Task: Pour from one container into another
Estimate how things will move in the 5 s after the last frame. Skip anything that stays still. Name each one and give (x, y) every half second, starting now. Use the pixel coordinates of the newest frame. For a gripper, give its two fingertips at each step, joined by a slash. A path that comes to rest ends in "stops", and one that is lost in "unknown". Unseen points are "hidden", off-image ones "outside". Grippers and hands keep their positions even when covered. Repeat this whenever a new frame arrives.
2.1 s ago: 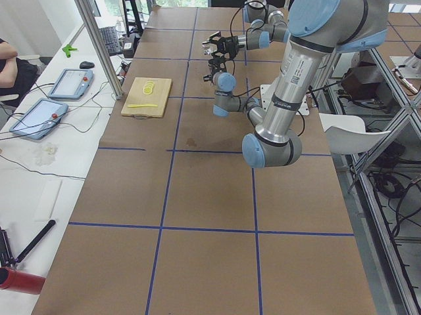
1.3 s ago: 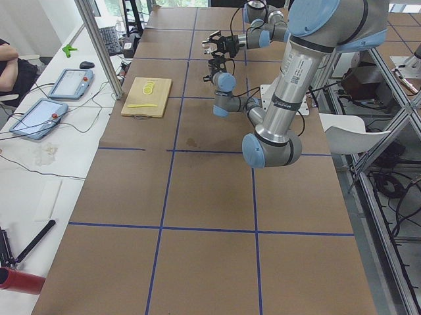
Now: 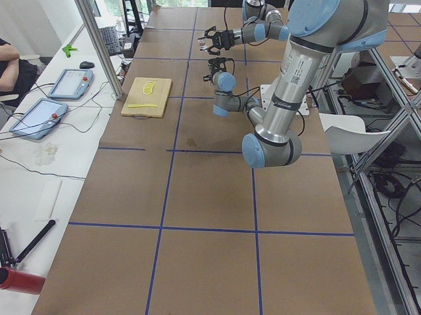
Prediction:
steel jigger: (212, 68) (211, 67) (208, 68) (209, 84) (210, 103) (210, 121) (206, 130) (209, 136) (210, 140) stops
robot's left gripper: (210, 76)/(214, 76) (209, 76)/(212, 75) (206, 77)/(210, 76) (205, 89)/(208, 88) (210, 109)/(214, 108) (208, 125)/(212, 122) (205, 133)/(207, 131) (209, 138)/(211, 135) (207, 145)/(208, 141) stops

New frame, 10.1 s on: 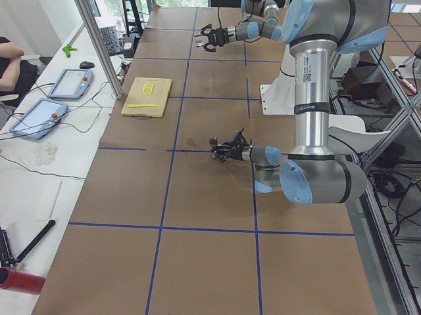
robot's left gripper: (211, 150)/(213, 147) (212, 150)/(214, 148) (212, 151)/(215, 147) (212, 152)/(216, 147) (211, 153)/(218, 143) (210, 153)/(218, 140) (209, 150)/(217, 137) (208, 147)/(217, 134) (202, 143)/(212, 131) (184, 146)/(198, 136) (156, 156)/(174, 150)

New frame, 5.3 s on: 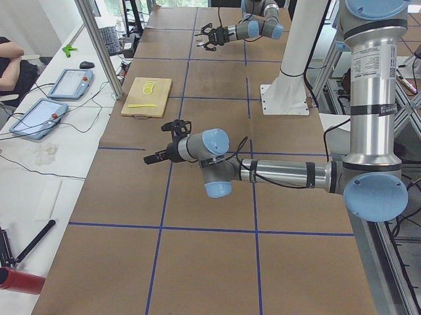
small clear glass: (199, 41) (200, 41) (200, 41) (200, 41) (201, 42) (201, 42) (203, 42) (208, 43) (211, 47) (214, 50) (215, 53)
robot's left gripper: (146, 160)/(164, 154) (135, 174)/(152, 164) (141, 215)/(155, 199) (175, 233)/(182, 211) (182, 233)/(188, 210) (183, 236)/(191, 213) stops
robot's right gripper: (196, 46)/(194, 37) (196, 47)/(195, 38) (197, 47)/(195, 38) (197, 47)/(195, 38) (197, 46)/(195, 38) (197, 47)/(195, 38) (200, 48)/(198, 40) (204, 47)/(203, 41) (207, 50)/(207, 45) (211, 55)/(211, 51) (212, 58)/(213, 54)

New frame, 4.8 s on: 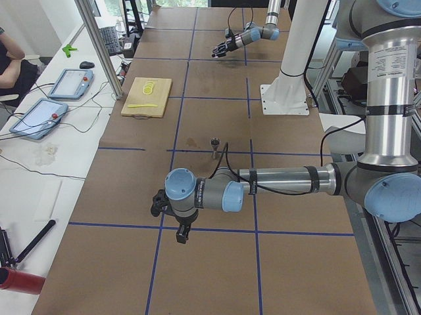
robot's right gripper: (212, 57)/(212, 53) (212, 58)/(213, 54) (212, 59)/(213, 55) (212, 59)/(213, 55) (212, 59)/(213, 53) (212, 59)/(213, 54) (212, 58)/(213, 51) (211, 55)/(212, 48) (206, 50)/(207, 42) (198, 40)/(198, 32) (197, 20)/(196, 12)

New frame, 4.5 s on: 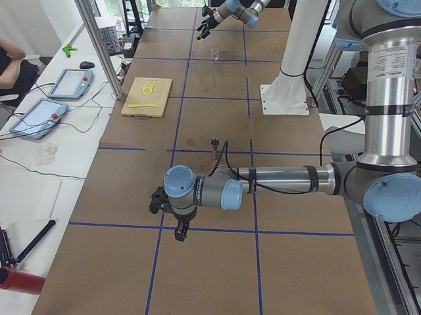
robot's right gripper: (198, 41)/(198, 33) (197, 21)/(195, 13) (206, 5)/outside (221, 8)/(220, 3) stops

